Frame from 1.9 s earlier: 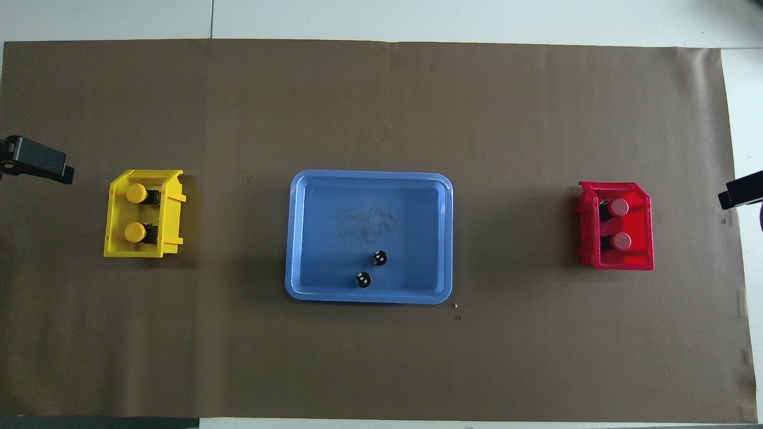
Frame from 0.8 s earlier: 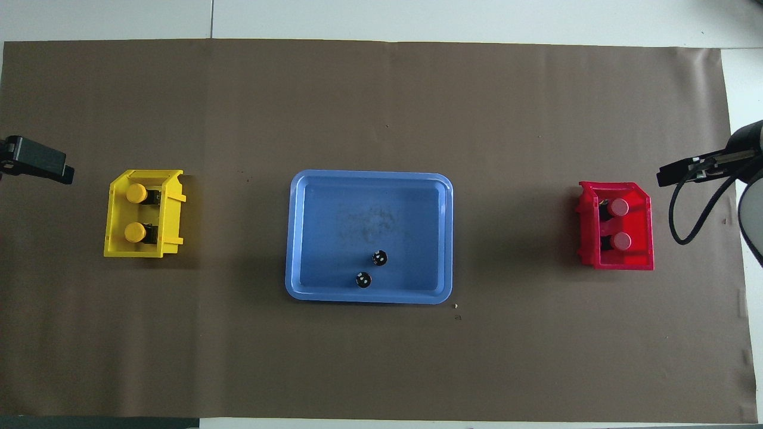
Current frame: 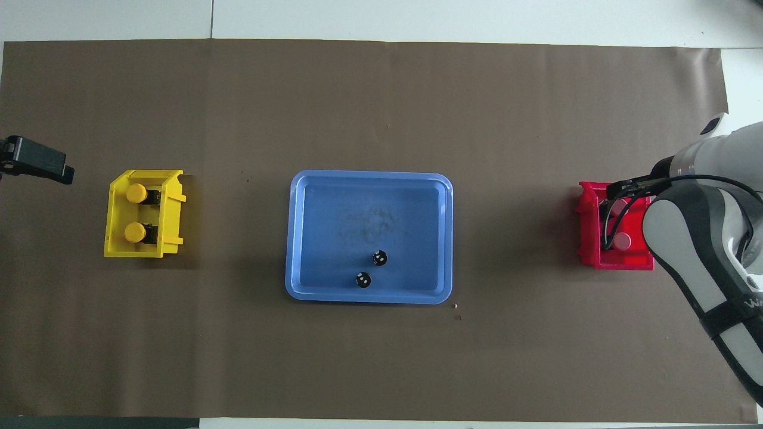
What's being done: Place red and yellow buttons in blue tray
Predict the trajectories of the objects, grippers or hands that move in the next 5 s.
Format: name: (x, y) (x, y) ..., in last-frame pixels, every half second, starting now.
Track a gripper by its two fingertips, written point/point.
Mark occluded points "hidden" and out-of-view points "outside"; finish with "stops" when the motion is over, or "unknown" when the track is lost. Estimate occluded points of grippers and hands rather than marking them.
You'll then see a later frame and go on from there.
red push button: (614, 209) (614, 209) (614, 209) (611, 188) hidden hidden hidden (379, 211) stops
robot's left gripper: (64, 175)/outside (64, 175)/outside (64, 175)/outside (64, 175)/outside (64, 175)/outside (62, 176)/outside (90, 176)/(32, 177) (133, 179)/(92, 181) (145, 179)/(109, 181) (149, 185)/(114, 186) (147, 188)/(122, 189)
robot's right gripper: (641, 189)/(610, 193) (634, 200)/(604, 204) (629, 205)/(601, 208) (636, 194)/(616, 198) (536, 162)/(514, 163) (390, 204)/(371, 202) (390, 212)/(371, 209) (445, 180)/(403, 177) (642, 195)/(598, 200) (646, 222)/(608, 226) (640, 227)/(606, 231)

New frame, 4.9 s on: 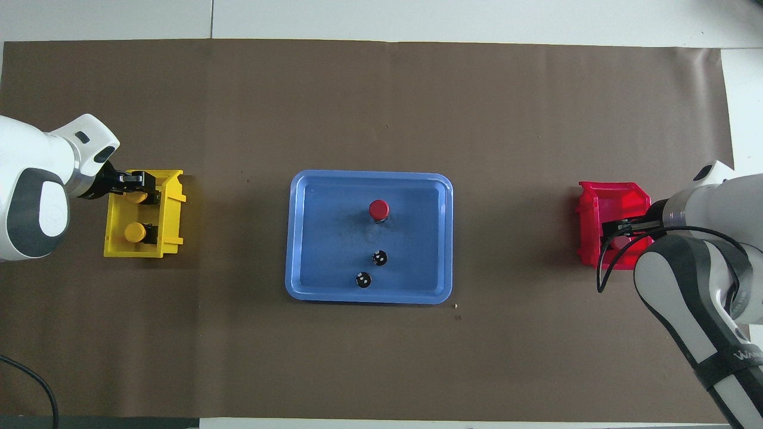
red push button: (616, 242) (616, 242) (616, 242) (621, 237) (639, 219) (640, 200) (560, 185) hidden hidden (421, 216) (421, 216)
yellow push button: (143, 194) (143, 194) (152, 187) (215, 182) (324, 207) hidden (341, 211) stops
robot's left gripper: (149, 187)/(118, 188) (145, 189)/(124, 190) (127, 177)/(106, 178) (241, 177)/(219, 179) (336, 201)/(316, 205) (351, 204)/(323, 211) (287, 193)/(236, 195) (86, 196)/(24, 187) (121, 201)/(70, 194) (137, 221)/(100, 216) (139, 219)/(106, 218)
robot's right gripper: (641, 225)/(606, 229) (637, 232)/(604, 236) (634, 238)/(608, 242) (630, 234)/(610, 237) (663, 212)/(642, 215) (681, 193)/(657, 198) (588, 173)/(563, 176) (447, 192)/(426, 192) (438, 210)/(419, 209) (445, 212)/(411, 209) (585, 160)/(528, 156)

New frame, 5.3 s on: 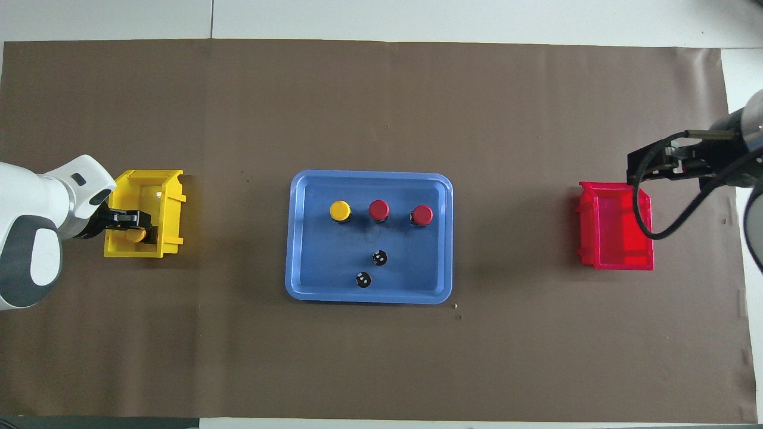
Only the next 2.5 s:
yellow push button: (141, 232) (140, 231) (115, 211) (251, 207) (298, 210) (309, 211)
robot's left gripper: (143, 223)/(110, 224) (144, 230)/(119, 231) (119, 212)/(98, 213) (257, 198)/(236, 203) (312, 204)/(293, 209) (317, 203)/(285, 211)
robot's right gripper: (713, 185)/(644, 180) outside/(730, 191) outside/(735, 194) outside/(723, 197) outside/(714, 198) outside/(714, 198)

